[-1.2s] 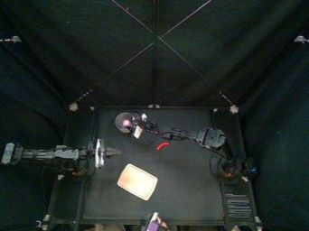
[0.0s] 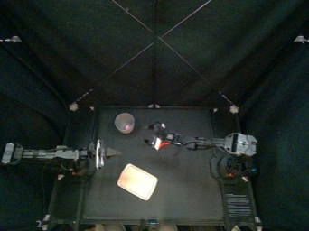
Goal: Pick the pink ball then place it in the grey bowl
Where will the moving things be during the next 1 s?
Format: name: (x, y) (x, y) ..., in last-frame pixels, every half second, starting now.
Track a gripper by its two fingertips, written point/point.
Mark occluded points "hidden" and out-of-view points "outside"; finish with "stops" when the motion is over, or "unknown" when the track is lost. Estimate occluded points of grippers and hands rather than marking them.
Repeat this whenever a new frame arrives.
right gripper: (144, 128)/(143, 140) (165, 149)/(164, 161) (175, 150)/(175, 162)

